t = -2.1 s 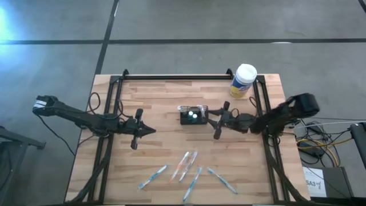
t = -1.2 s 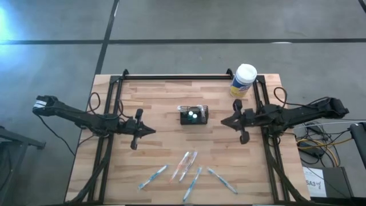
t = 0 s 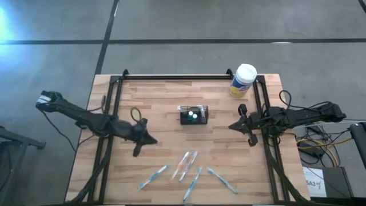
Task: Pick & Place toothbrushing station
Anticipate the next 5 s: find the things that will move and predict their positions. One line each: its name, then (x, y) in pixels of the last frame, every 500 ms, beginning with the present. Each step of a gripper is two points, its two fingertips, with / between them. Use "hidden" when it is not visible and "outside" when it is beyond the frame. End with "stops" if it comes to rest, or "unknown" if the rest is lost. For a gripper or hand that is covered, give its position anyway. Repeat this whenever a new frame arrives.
blue wrapped toothbrush: (153, 177) (153, 177) (153, 177) (153, 177) (161, 166) (168, 154) (175, 144) (179, 140) (183, 136) (186, 133) (188, 130)
robot's left gripper: (157, 141)/(157, 142) (159, 161)/(160, 163) (157, 172)/(159, 180) (154, 171)/(156, 180) (153, 173)/(153, 174) (159, 152)/(159, 153) (174, 133)/(174, 134) (182, 130)/(182, 131) (184, 128)/(184, 129) stops
robot's right gripper: (229, 128)/(229, 128) (229, 129)/(229, 129) (229, 131)/(229, 131) (229, 132)/(229, 132) (229, 132)/(229, 132) (222, 129)/(222, 128) (208, 137)/(206, 130) (201, 138)/(199, 130) (199, 138)/(197, 131) (198, 134)/(197, 130) (198, 130)/(197, 129)

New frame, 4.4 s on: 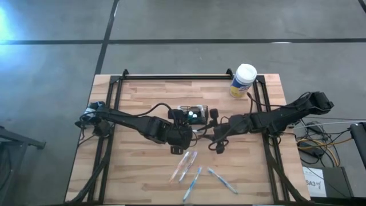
blue wrapped toothbrush: (186, 133) (188, 131) (190, 128) (198, 126) (203, 125) (202, 125) (202, 125) (202, 124) (202, 124) (200, 124) (193, 122)
robot's left gripper: (185, 128)/(186, 129) (186, 128)/(186, 130) (182, 127)/(182, 133) (173, 126)/(175, 134) (171, 118)/(173, 126) (186, 121)/(188, 132) (194, 116)/(196, 131) (196, 113)/(197, 126) (198, 116)/(198, 124) (200, 122)/(200, 123) (193, 120)/(193, 121)
robot's right gripper: (198, 135)/(197, 131) (197, 130)/(197, 129) (201, 127)/(201, 127) (215, 122)/(215, 122) (223, 123)/(223, 123) (222, 123)/(222, 123) (222, 123)/(222, 122) (222, 122)/(222, 121) (222, 122)/(222, 121) (222, 123)/(221, 122) (217, 124)/(216, 120)

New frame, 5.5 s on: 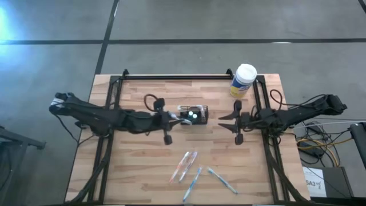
robot's left gripper: (183, 116)/(183, 117) (185, 111)/(185, 111) (185, 112)/(185, 113) (186, 112)/(187, 113) (187, 113)/(188, 114) (187, 112)/(190, 118) (177, 120)/(179, 130) (160, 129)/(160, 129) (147, 120)/(147, 120) (137, 117)/(137, 117) (137, 116)/(137, 117)
robot's right gripper: (218, 123)/(218, 119) (219, 126)/(219, 124) (220, 126)/(220, 124) (220, 126)/(220, 124) (220, 126)/(220, 124) (220, 126)/(220, 124) (220, 126)/(220, 124) (220, 126)/(220, 124) (218, 125)/(218, 123) (229, 123)/(228, 121) (230, 123)/(230, 121)

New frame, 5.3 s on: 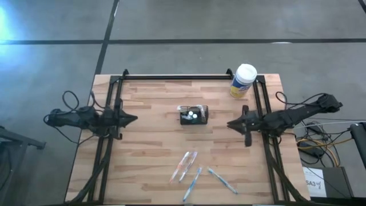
blue wrapped toothbrush: (222, 180) (222, 180) (222, 180) (222, 180) (222, 180) (220, 179) (215, 170) (220, 156) (228, 145) (237, 133) (238, 124)
robot's right gripper: (227, 126)/(227, 124) (222, 145)/(222, 145) (213, 173)/(215, 168) (217, 179)/(220, 172) (217, 181)/(220, 174) (220, 176)/(220, 175) (213, 168)/(213, 168) (213, 151)/(213, 151) (226, 133)/(226, 133) (233, 129)/(233, 129) (234, 129)/(234, 129)

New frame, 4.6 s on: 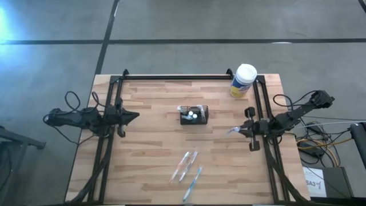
blue wrapped toothbrush: (239, 130) (238, 122) (233, 116) (224, 112) (215, 109) (206, 106) (202, 106) stops
robot's right gripper: (233, 130)/(233, 130) (236, 125)/(236, 125) (227, 114)/(227, 114) (211, 108)/(211, 108) (212, 107)/(212, 107) (207, 104)/(207, 104) (203, 104)/(203, 104) (201, 107)/(201, 107) (202, 108)/(202, 108) (204, 108)/(205, 104) (221, 106)/(222, 103)

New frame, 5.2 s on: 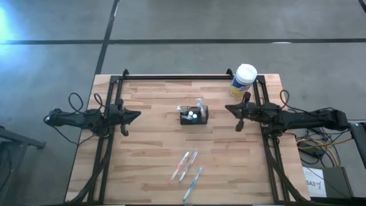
orange wrapped toothbrush: (180, 167) (180, 167) (180, 167) (180, 167) (180, 167) (180, 167) (178, 162) (174, 150) (164, 134) (143, 126) (136, 123)
robot's left gripper: (141, 113)/(141, 114) (149, 124)/(149, 124) (164, 130)/(164, 130) (183, 153)/(184, 156) (184, 157)/(188, 164) (184, 154)/(187, 162) (180, 154)/(183, 160) (183, 150)/(183, 151) (170, 132)/(170, 133) (148, 124)/(148, 124) (143, 124)/(143, 125)
robot's right gripper: (225, 106)/(225, 106) (232, 109)/(232, 109) (232, 110)/(232, 110) (230, 111)/(230, 111) (230, 112)/(230, 112) (230, 112)/(230, 112) (229, 113)/(229, 113) stops

